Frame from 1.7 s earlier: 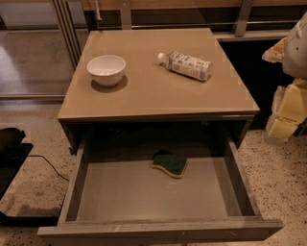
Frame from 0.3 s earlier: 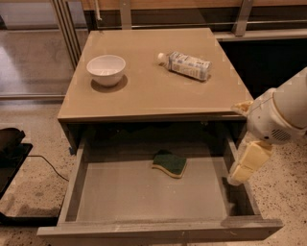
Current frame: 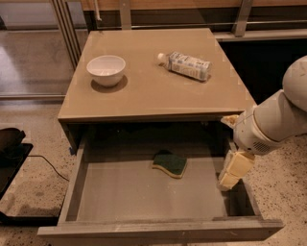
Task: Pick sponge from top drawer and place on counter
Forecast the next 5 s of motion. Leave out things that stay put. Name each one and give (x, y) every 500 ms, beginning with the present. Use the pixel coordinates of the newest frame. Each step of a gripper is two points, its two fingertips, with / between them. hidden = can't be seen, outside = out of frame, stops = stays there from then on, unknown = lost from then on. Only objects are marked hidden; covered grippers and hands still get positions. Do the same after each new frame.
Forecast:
green and yellow sponge: (170, 164) (170, 164) (170, 164) (170, 164) (170, 164) (170, 164) (170, 164) (169, 164) (166, 167) (165, 170) (166, 171)
robot gripper with yellow fingers: (221, 120)/(221, 188) (211, 127)/(211, 192) (199, 136)/(199, 196) (187, 143)/(186, 198) (184, 144)/(179, 199) (183, 145)/(173, 200) (181, 148)/(168, 199) (177, 151)/(163, 197) (173, 157)/(163, 188) (170, 161)/(164, 181) (171, 161)/(165, 182)

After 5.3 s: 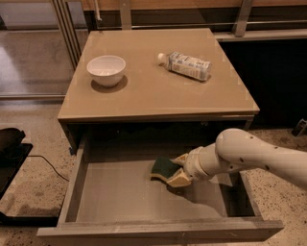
green and yellow sponge: (167, 171) (174, 161) (180, 139) (184, 115) (186, 96) (182, 80) (181, 63) (182, 69) (183, 77) (182, 80) (181, 82)
robot gripper with yellow fingers: (172, 161)/(167, 182) (180, 152)/(175, 174) (187, 129)/(182, 153) (191, 104)/(187, 130) (194, 83)/(189, 111) (192, 69)/(184, 94) (193, 54)/(183, 76) (194, 61)/(183, 81) (193, 71)/(182, 88) (192, 73)/(182, 90) (191, 75)/(182, 92)

